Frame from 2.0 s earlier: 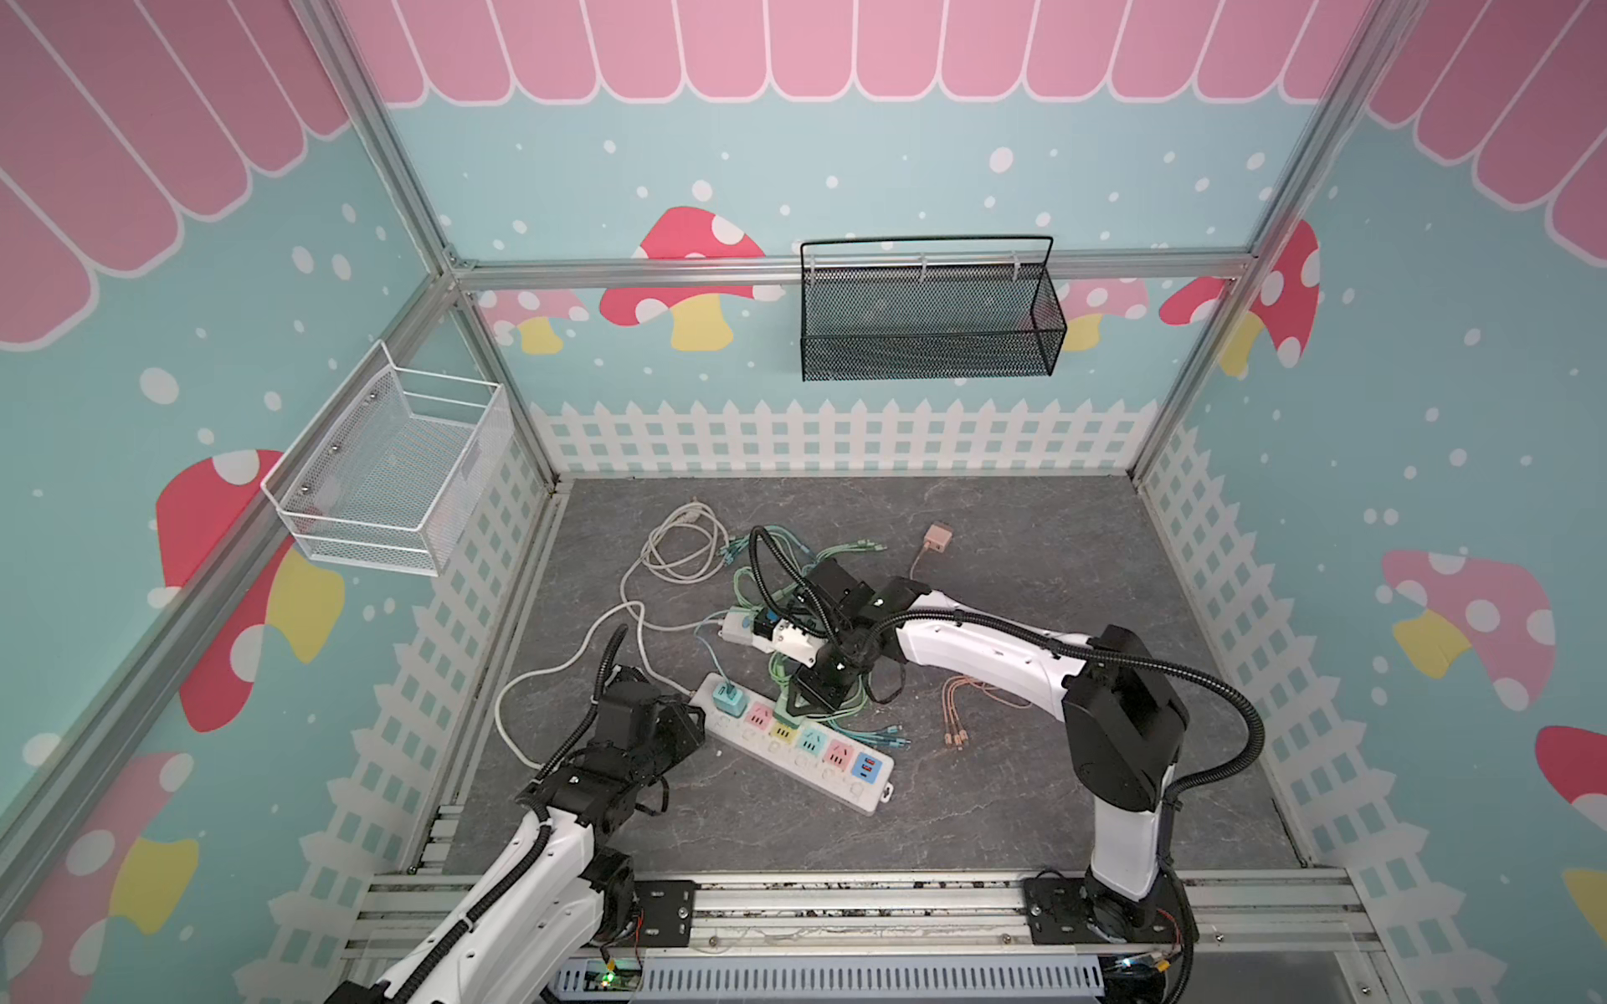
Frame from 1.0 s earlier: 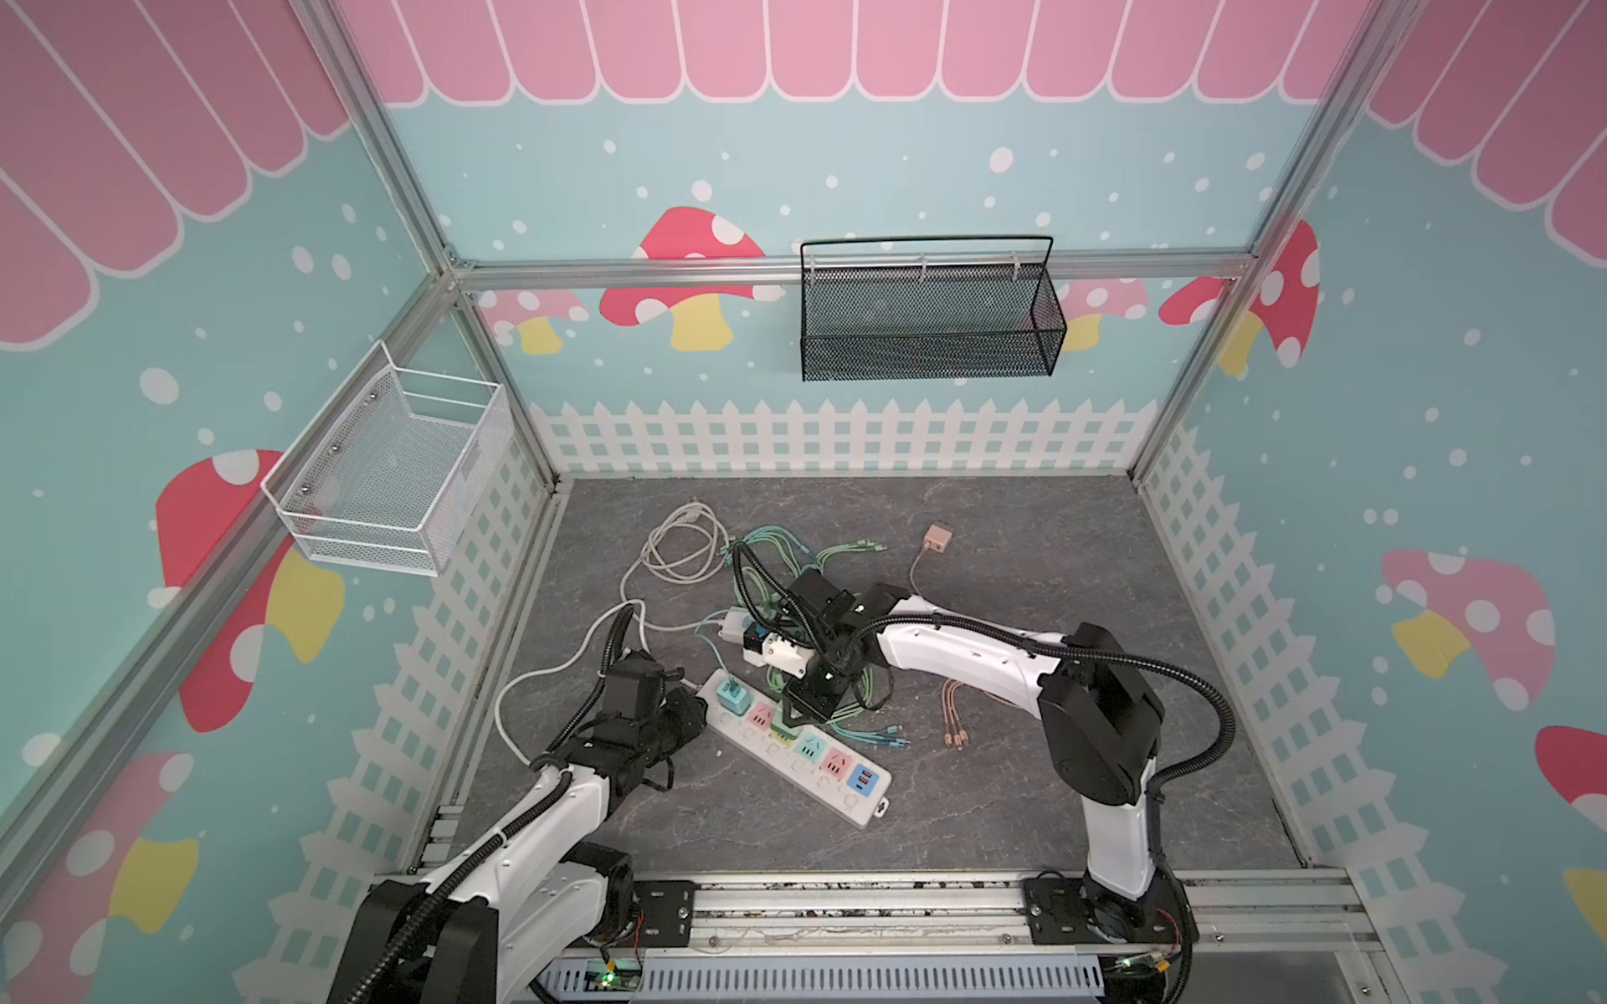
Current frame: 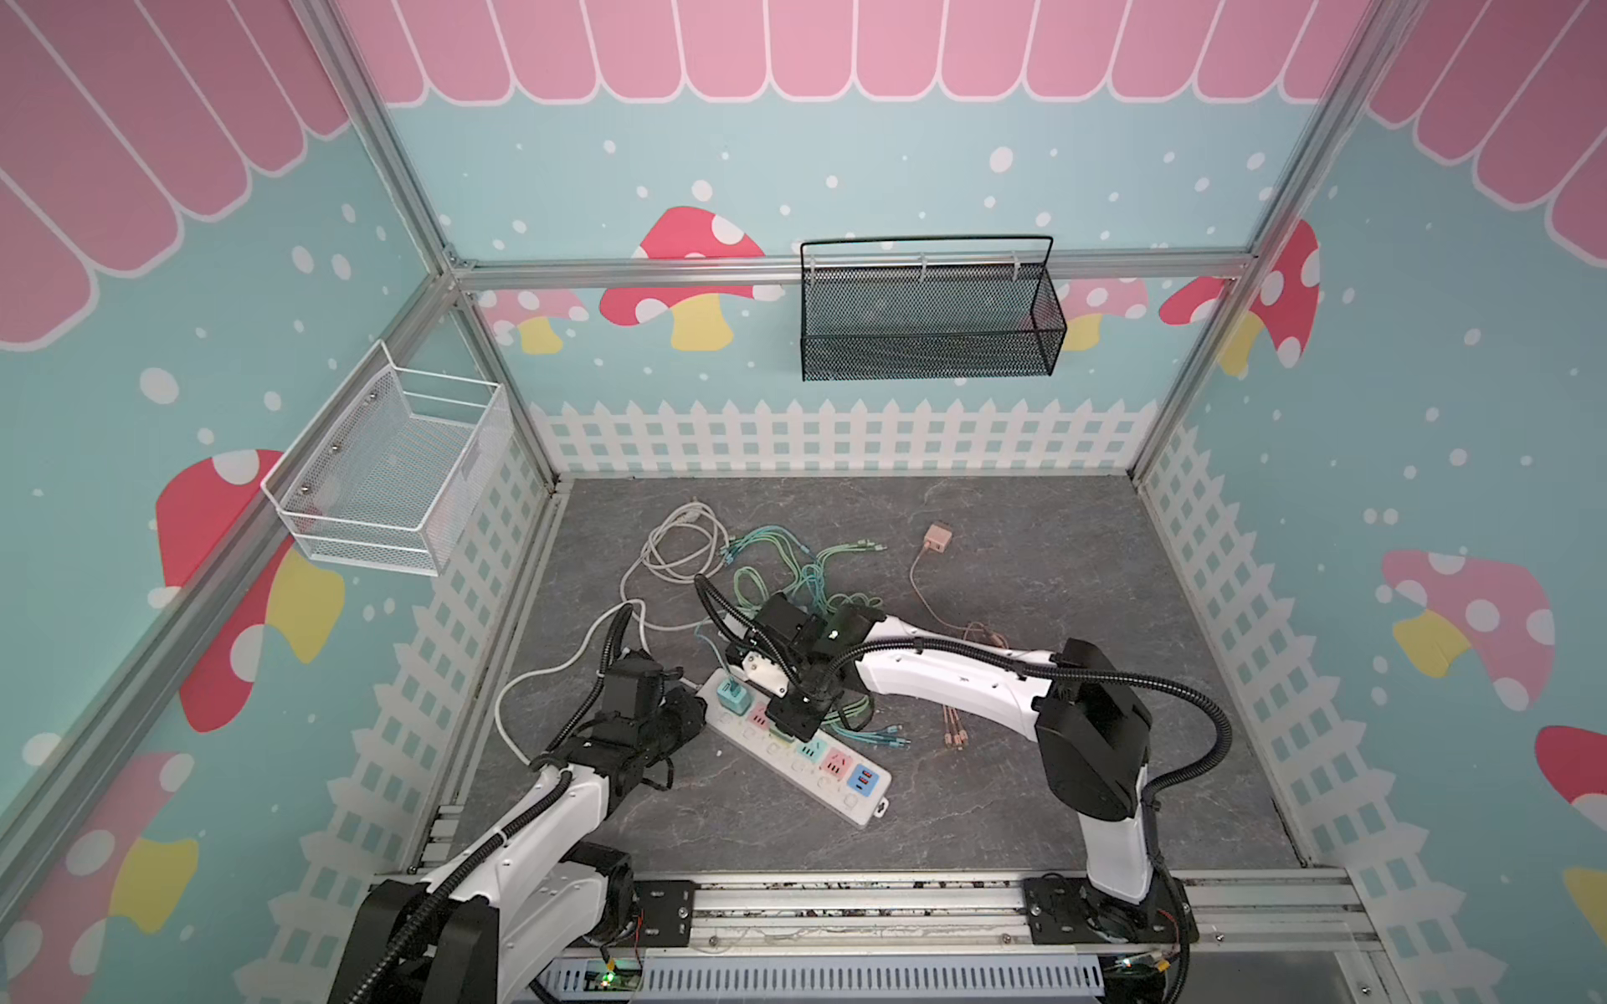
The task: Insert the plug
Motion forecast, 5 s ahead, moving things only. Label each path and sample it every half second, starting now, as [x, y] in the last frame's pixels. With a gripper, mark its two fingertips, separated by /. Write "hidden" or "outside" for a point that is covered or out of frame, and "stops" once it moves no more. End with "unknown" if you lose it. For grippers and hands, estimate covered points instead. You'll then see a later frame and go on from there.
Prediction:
robot's left gripper: [692, 714]/[704, 705] [692, 714]/[704, 705] [692, 714]/[704, 705] [691, 718]/[703, 709] [685, 707]/[699, 696] [683, 711]/[698, 700] [677, 699]/[695, 685] [669, 683]/[696, 664] [658, 676]/[694, 657] [645, 691]/[685, 673] [642, 694]/[682, 676]
robot's right gripper: [784, 725]/[794, 711] [783, 729]/[792, 715] [782, 732]/[791, 717] [781, 734]/[790, 719] [780, 733]/[790, 718] [778, 746]/[798, 715] [788, 738]/[816, 698] [865, 614]/[911, 595] [910, 564]/[965, 567] [921, 536]/[973, 550] [921, 530]/[965, 545]

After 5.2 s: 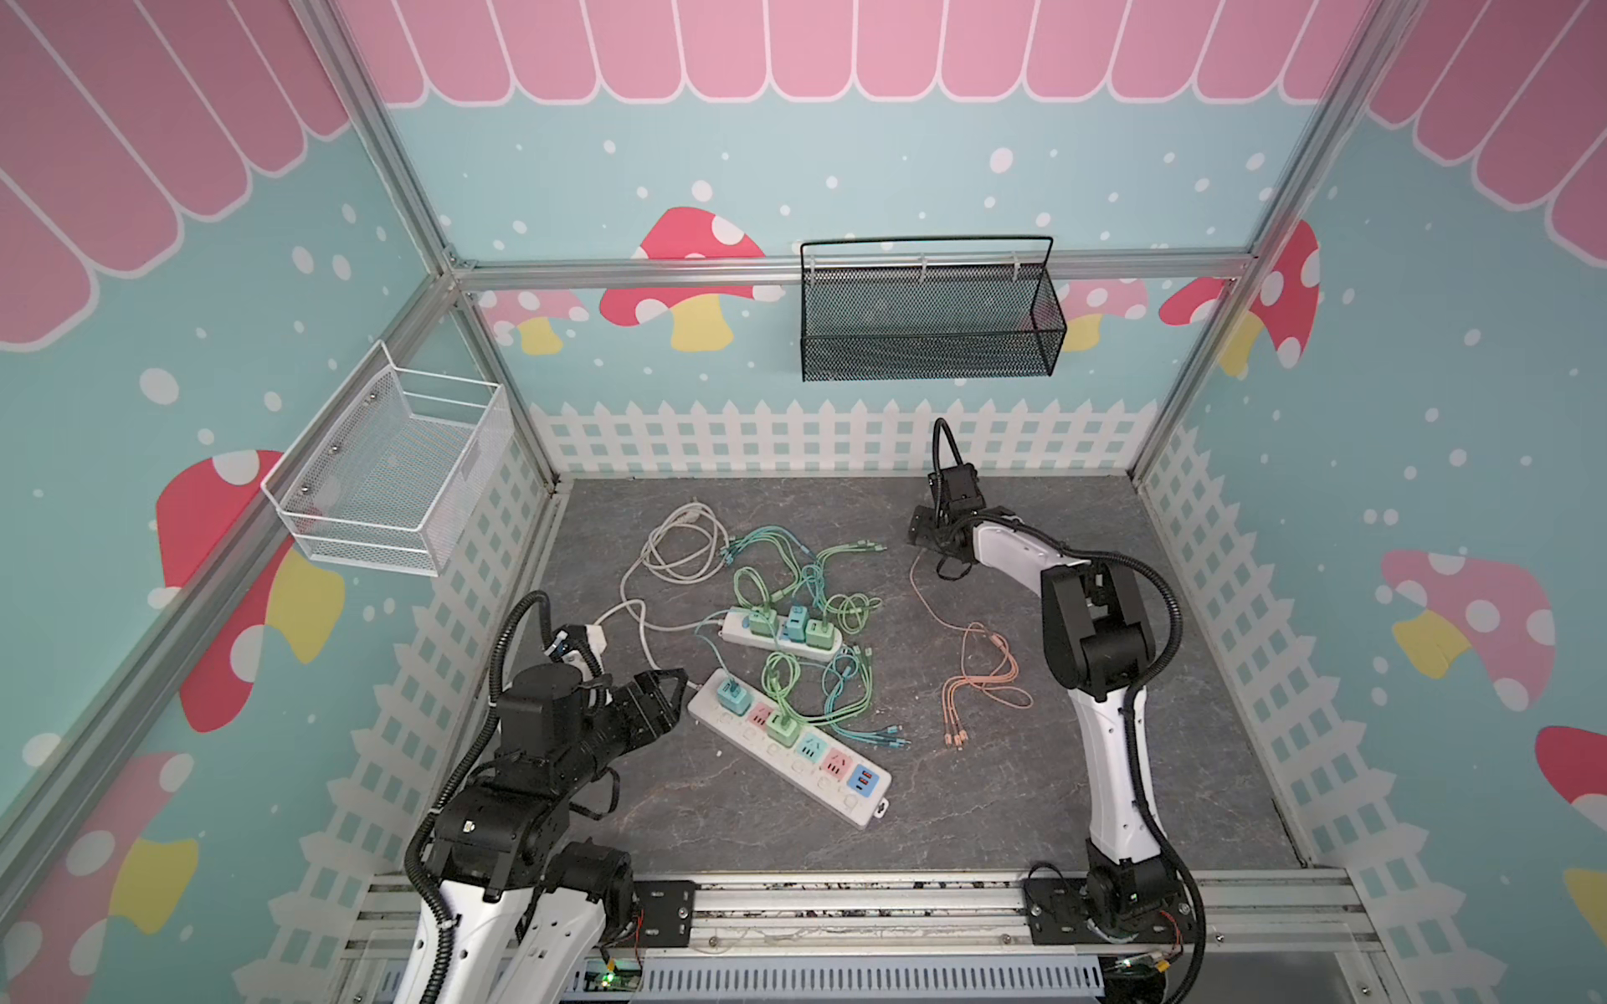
pink charger plug: hidden hidden hidden hidden [882, 509] [829, 564] [810, 591] [803, 602] [799, 602] [795, 595] [789, 584]
robot's left gripper: [642, 694]/[682, 676] [640, 694]/[681, 675] [640, 694]/[681, 675] [662, 677]/[702, 660] [712, 620]/[741, 613] [739, 608]/[764, 604] [772, 609]/[794, 610] [786, 607]/[800, 607] [791, 607]/[798, 608] [782, 598]/[791, 599] [781, 584]/[789, 586]
robot's right gripper: [918, 528]/[959, 542] [920, 533]/[949, 542] [929, 542]/[950, 544] [925, 493]/[948, 487] [876, 521]/[891, 500] [827, 583]/[834, 552] [806, 619]/[810, 585] [799, 626]/[804, 592] [799, 631]/[807, 586] [827, 645]/[853, 586] [817, 677]/[835, 643]

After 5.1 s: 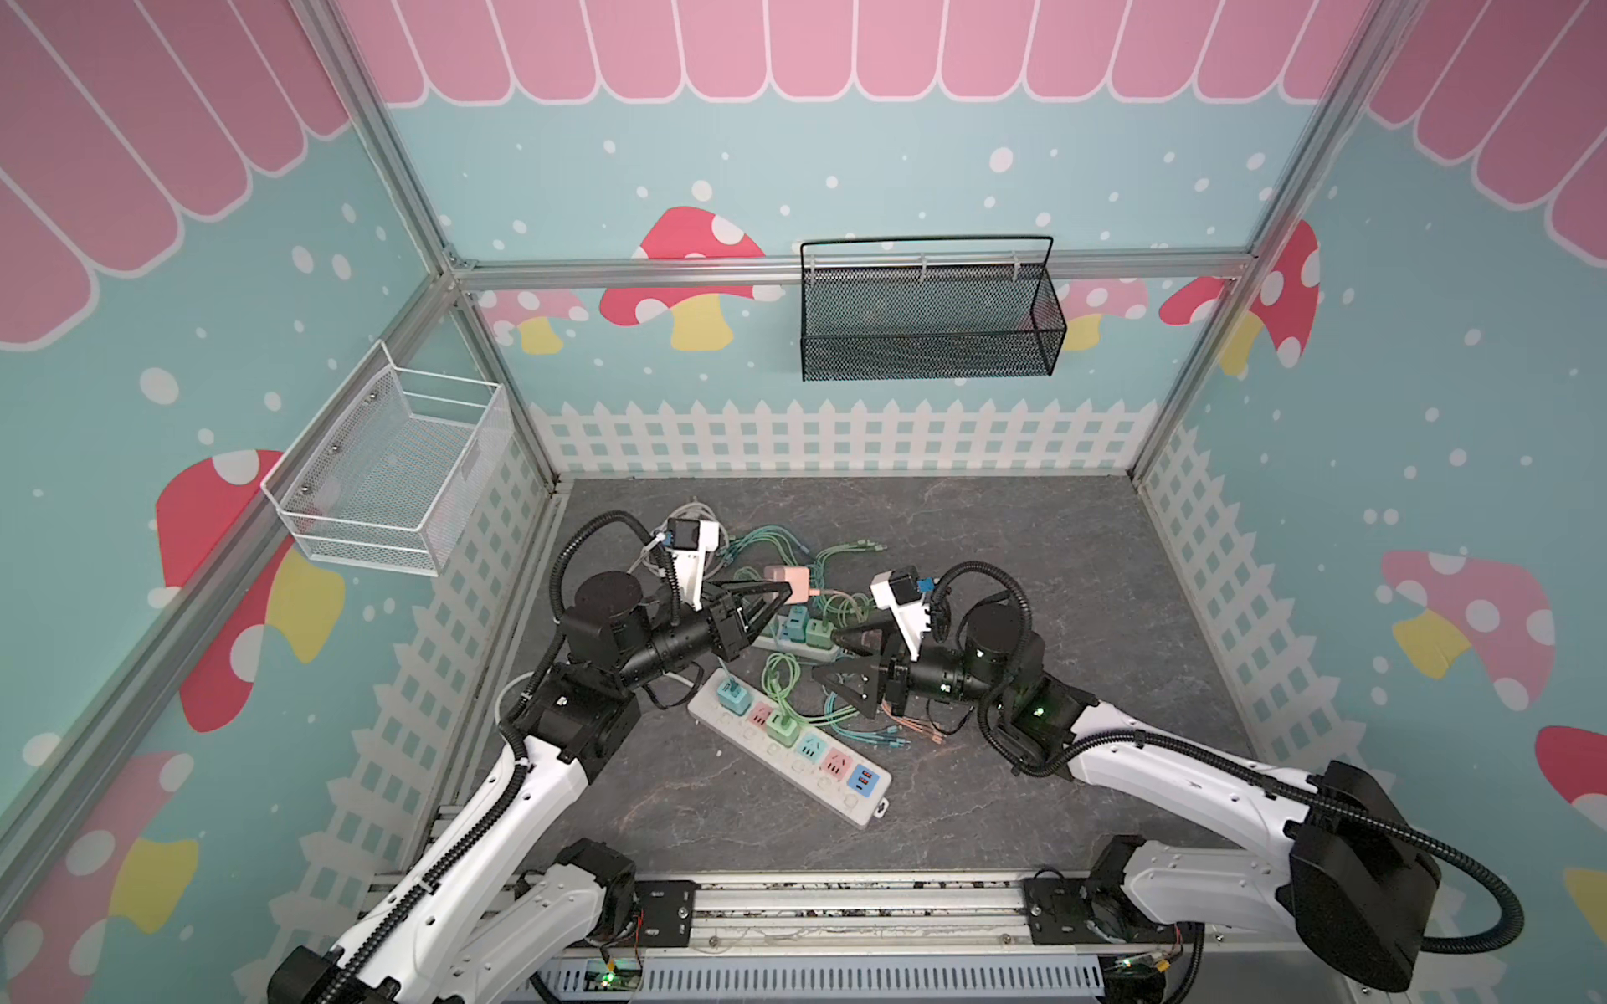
pink charger plug: [788, 582] [787, 600] [786, 604] [786, 602] [786, 604] [785, 605] [783, 605] [794, 602] [824, 600] [848, 626] [856, 674]
robot's left gripper: [780, 586]/[787, 589] [776, 604]/[783, 609] [777, 611]/[782, 616] [779, 610]/[785, 615] [779, 612]/[784, 618] [779, 613]/[783, 619] [779, 614]/[783, 620] [772, 618]/[784, 630] [745, 627]/[767, 632] [704, 670]/[731, 662] [686, 706]/[713, 694]
robot's right gripper: [813, 670]/[830, 638] [805, 636]/[817, 617] [794, 617]/[797, 604] [793, 623]/[793, 614] [794, 622]/[793, 612] [793, 622]/[791, 611] [790, 616]/[788, 608] [799, 611]/[798, 603] [823, 597]/[830, 589] [861, 631]/[872, 620] [857, 686]/[867, 674]

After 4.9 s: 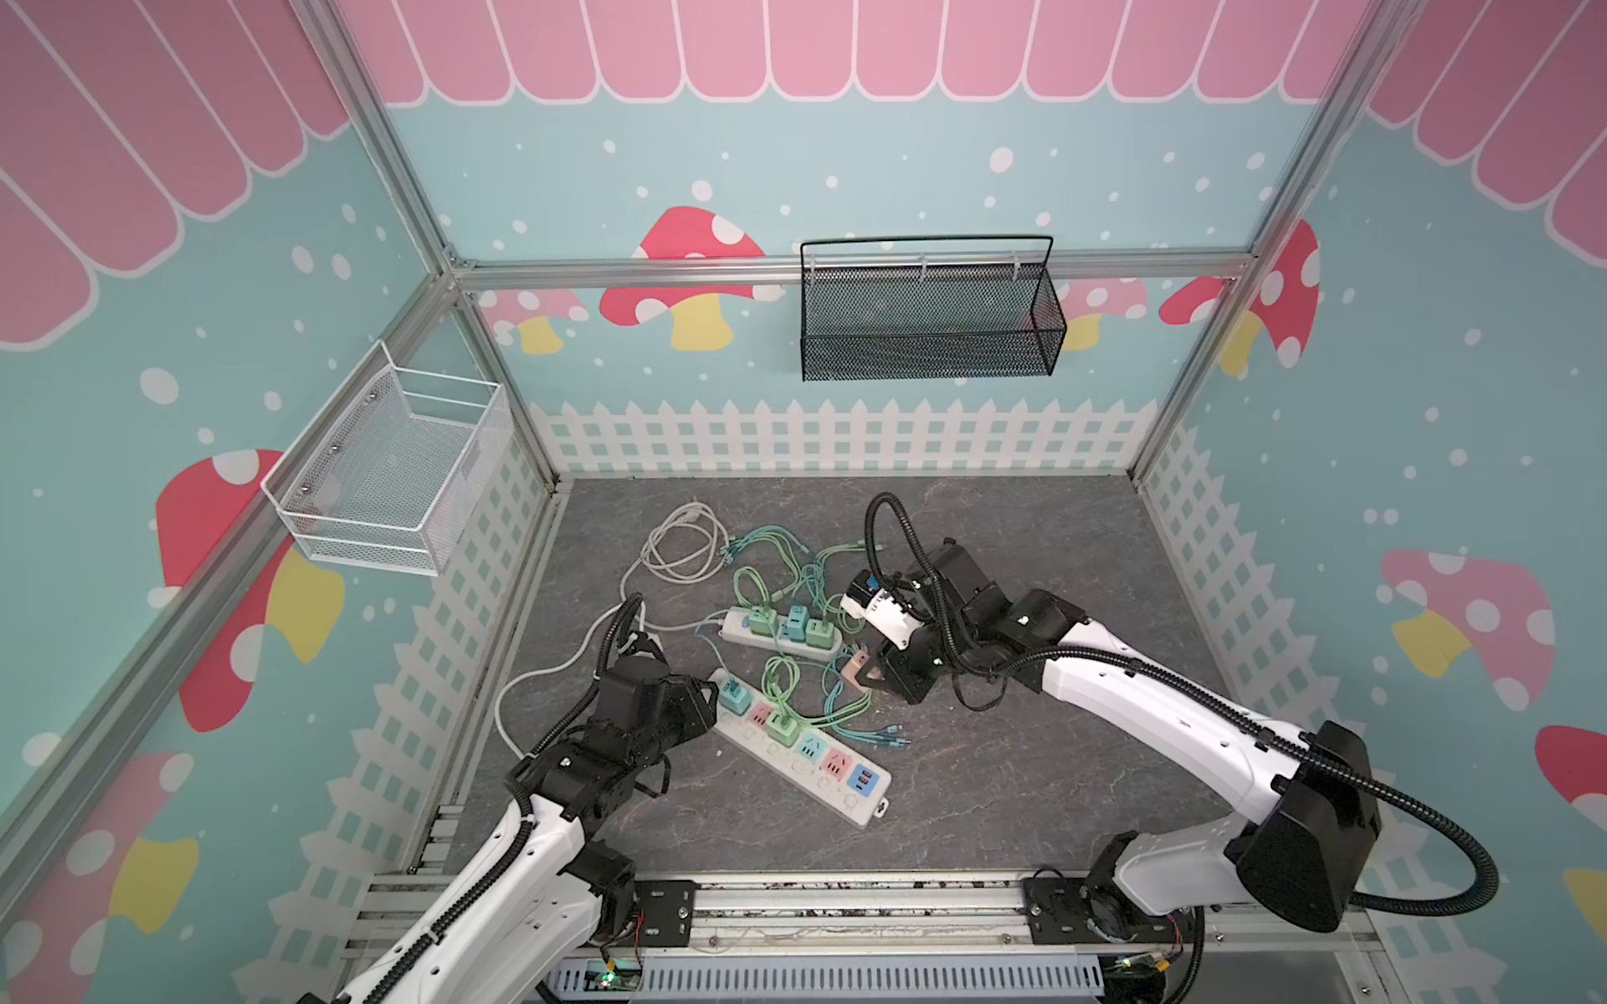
pink charger plug: [859, 668] [845, 706] [839, 736] [837, 748] [836, 752] [835, 754] [834, 756] [834, 756] hidden hidden hidden
robot's right gripper: [860, 678]/[870, 666] [842, 722]/[850, 708] [836, 748]/[844, 733] [839, 760]/[846, 744] stops

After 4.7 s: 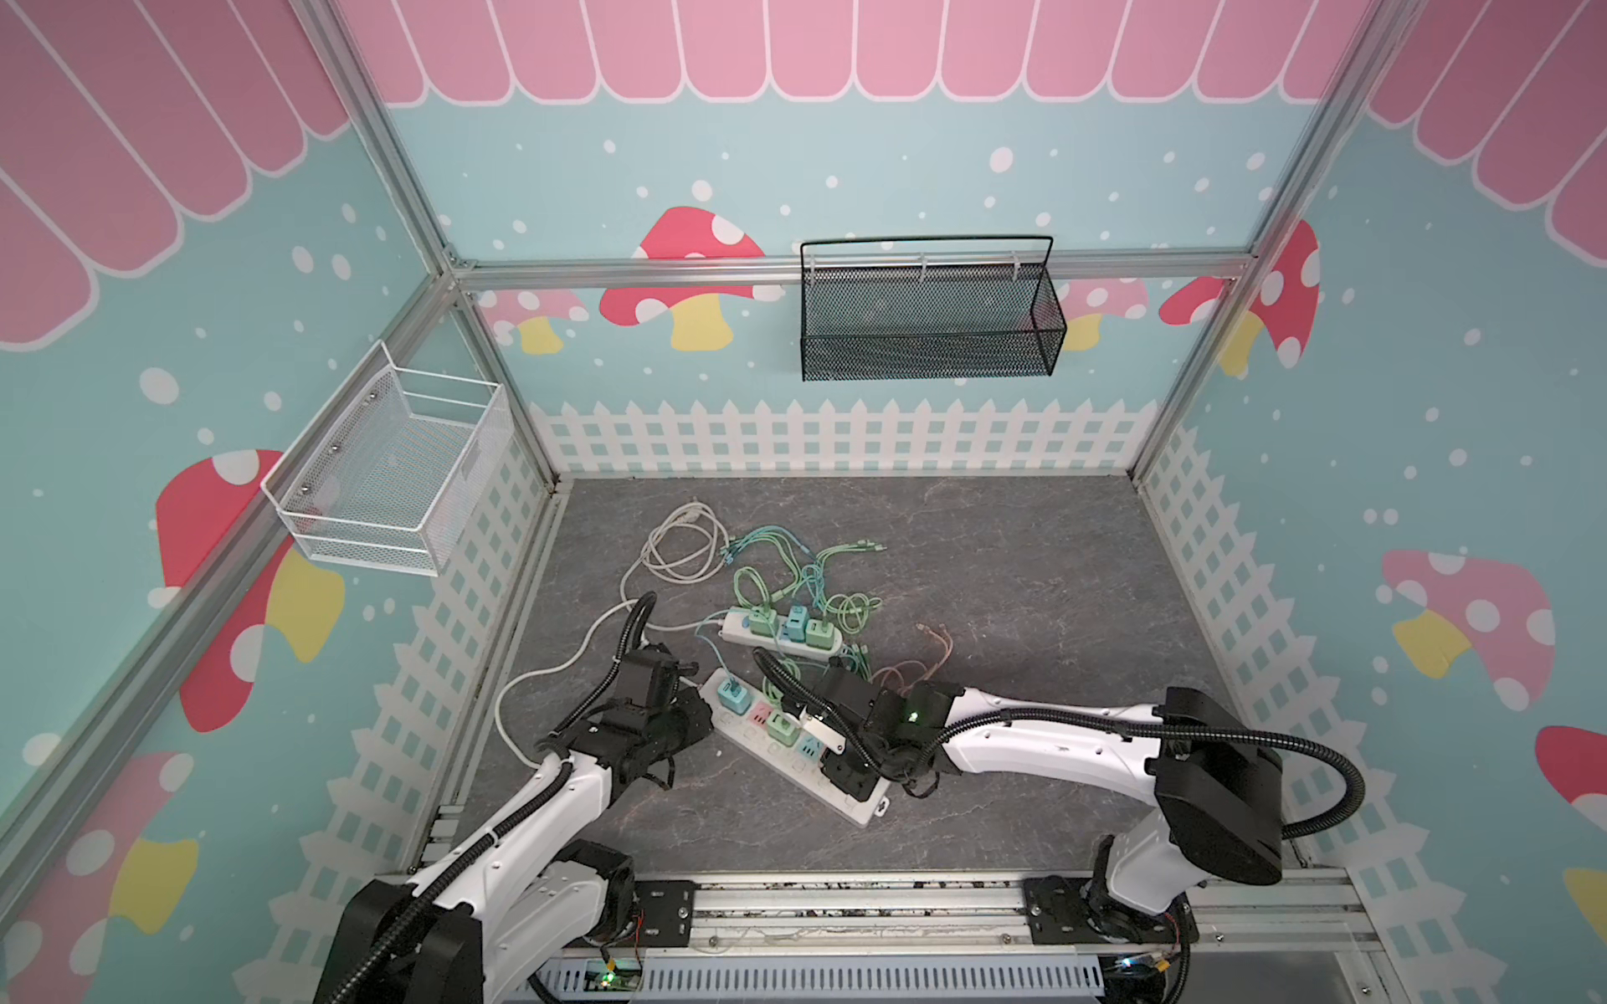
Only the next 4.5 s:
robot's left gripper: [695, 717]/[709, 710] [694, 713]/[707, 706] [686, 706]/[704, 696] [673, 687]/[697, 671] [642, 642]/[678, 622] [613, 617]/[655, 602] [612, 615]/[656, 604] [620, 606]/[665, 599] stops
robot's right gripper: [832, 769]/[842, 753] [834, 780]/[850, 754] [830, 817]/[859, 757] [838, 866]/[847, 804] [849, 665]/[890, 603] [994, 558]/[1064, 540] [1056, 615]/[1123, 621] [1054, 598]/[1120, 606] [1048, 597]/[1113, 601] [1041, 605]/[1106, 606]

